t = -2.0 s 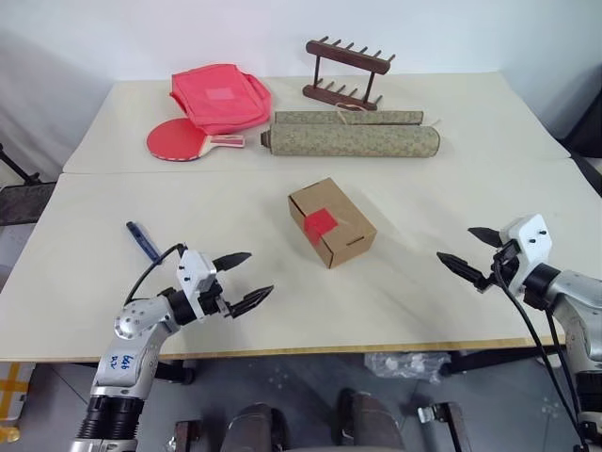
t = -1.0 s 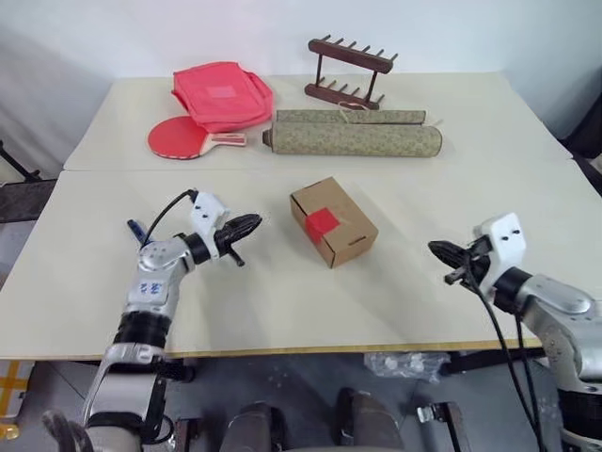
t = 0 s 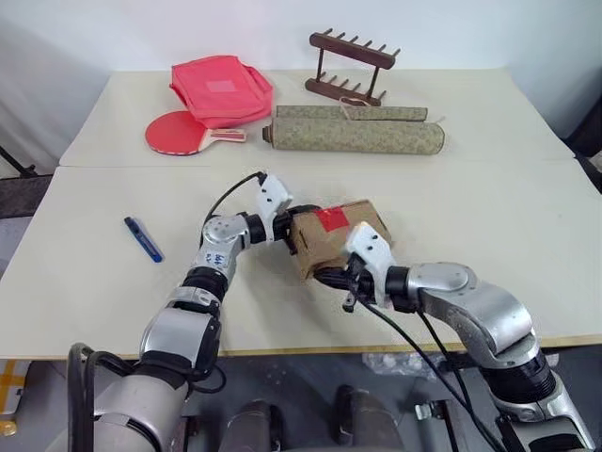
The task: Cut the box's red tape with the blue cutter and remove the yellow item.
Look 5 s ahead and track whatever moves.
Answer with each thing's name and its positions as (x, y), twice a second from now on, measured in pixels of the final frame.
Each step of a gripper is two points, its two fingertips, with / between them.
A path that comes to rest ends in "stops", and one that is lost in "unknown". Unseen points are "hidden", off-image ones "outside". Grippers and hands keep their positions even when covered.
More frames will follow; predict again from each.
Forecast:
cardboard box with red tape: (340, 238) (340, 245) (340, 245) (340, 246) (348, 255) (356, 263) stops
left gripper: (320, 207)/(321, 210) (269, 225)/(269, 228) (293, 240)/(293, 243) (301, 219)/(301, 222) (314, 219)/(314, 223) (307, 222)/(307, 226) (254, 192)/(268, 200) (184, 179)/(220, 193) (152, 208)/(191, 218) (132, 227)/(168, 234) (130, 234)/(156, 236)
right gripper: (315, 272)/(314, 276) (363, 223)/(363, 227) (388, 218)/(388, 220) (386, 255)/(385, 259) (388, 275)/(387, 278) (419, 263)/(418, 268) (423, 221)/(417, 243) (392, 185)/(383, 228) (379, 185)/(374, 227) (372, 185)/(369, 227) (373, 183)/(370, 225)

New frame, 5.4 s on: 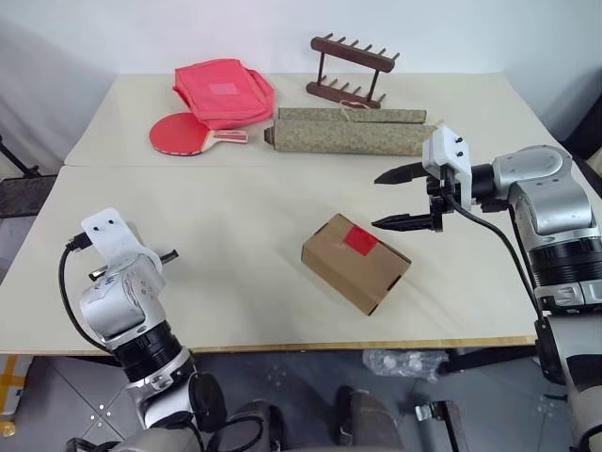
cardboard box with red tape: (357, 264) (360, 264) (363, 265) (363, 265) (363, 265) (363, 265) (357, 266) (353, 265) (347, 264) stops
blue cutter: hidden hidden (150, 240) (145, 242) (142, 243) (141, 242) (192, 261) (235, 297) (244, 318) (246, 320) (246, 324)
left gripper: (128, 239)/(146, 237) (132, 246)/(154, 241) (137, 254)/(166, 245) (138, 254)/(153, 251) (138, 254)/(149, 252) (139, 254)/(150, 251) (182, 274)/(187, 280) (217, 298)/(218, 308) (226, 313)/(224, 323) (228, 315)/(226, 326) (229, 320)/(227, 330)
right gripper: (374, 182)/(372, 223) (374, 181)/(371, 223) (373, 181)/(370, 222) (372, 178)/(368, 221) (372, 178)/(368, 220) (370, 179)/(366, 221) (357, 171)/(355, 219) (314, 251)/(315, 263) (327, 284)/(328, 288) (307, 305)/(308, 310) (286, 316)/(288, 322)

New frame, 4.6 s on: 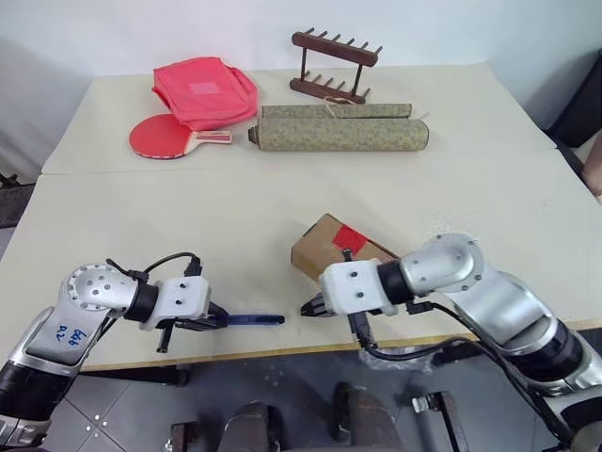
blue cutter: (246, 320) (245, 324) (244, 329) (244, 330) (245, 328) (253, 296) (263, 251) (269, 217) (269, 216) (268, 217) (274, 202)
left gripper: (229, 315)/(227, 326) (228, 320)/(226, 331) (227, 324)/(225, 335) (227, 325)/(225, 336) (228, 323)/(226, 335) (237, 295)/(237, 306) (246, 255)/(249, 265) (255, 223)/(260, 233) (256, 221)/(261, 231) (255, 221)/(260, 231) (239, 221)/(261, 256)
right gripper: (301, 309)/(302, 315) (283, 318)/(286, 323) (272, 324)/(275, 330) (261, 324)/(263, 330) (241, 314)/(243, 318) (249, 278)/(251, 283) (265, 239)/(268, 245) (276, 208)/(278, 215) (269, 214)/(273, 220) (276, 206)/(279, 214) (289, 189)/(292, 196)

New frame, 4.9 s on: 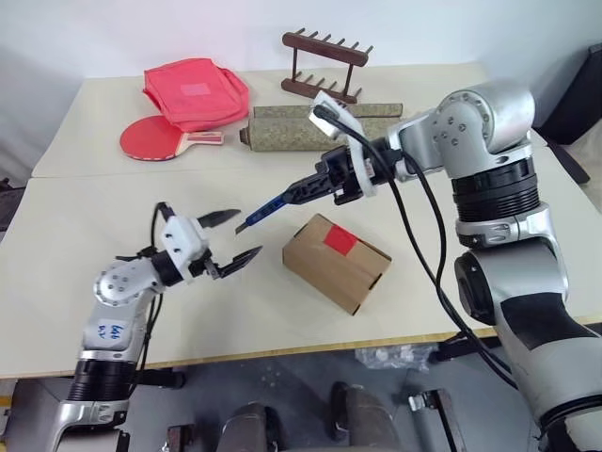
blue cutter: (268, 209) (300, 174) (348, 172) (366, 182) (369, 205) (369, 207) (370, 207) (373, 212) stops
left gripper: (241, 210)/(262, 246) (230, 263)/(253, 299) (297, 247)/(305, 263) (317, 241)/(319, 246) stops
right gripper: (281, 196)/(285, 202) (318, 163)/(321, 170) (365, 166)/(365, 174) (380, 177)/(379, 186) (379, 201)/(378, 211) (378, 202)/(377, 212) (379, 202)/(378, 212) stops

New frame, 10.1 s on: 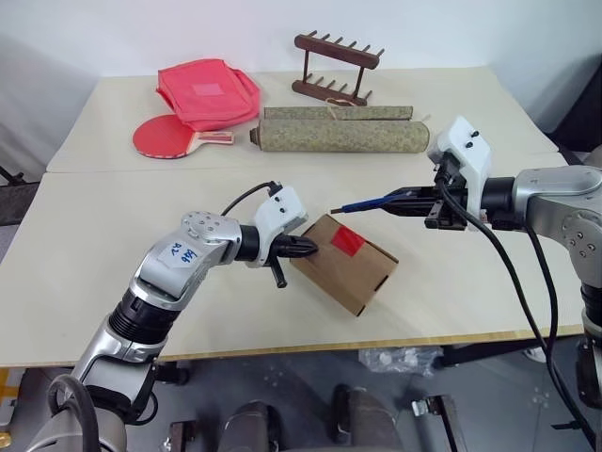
blue cutter: (372, 203) (373, 209) (373, 211) (376, 209) (379, 209) (380, 212) (379, 213) (380, 214) (382, 218) (382, 222) (380, 223)
right gripper: (381, 199)/(380, 207) (381, 204)/(380, 214) (382, 206)/(381, 216) (385, 204)/(384, 213) (389, 204)/(388, 213) (388, 207)/(388, 217) (388, 207)/(388, 217) (389, 209)/(388, 218) (392, 212)/(391, 221) (392, 217)/(392, 226) (389, 218)/(388, 226)

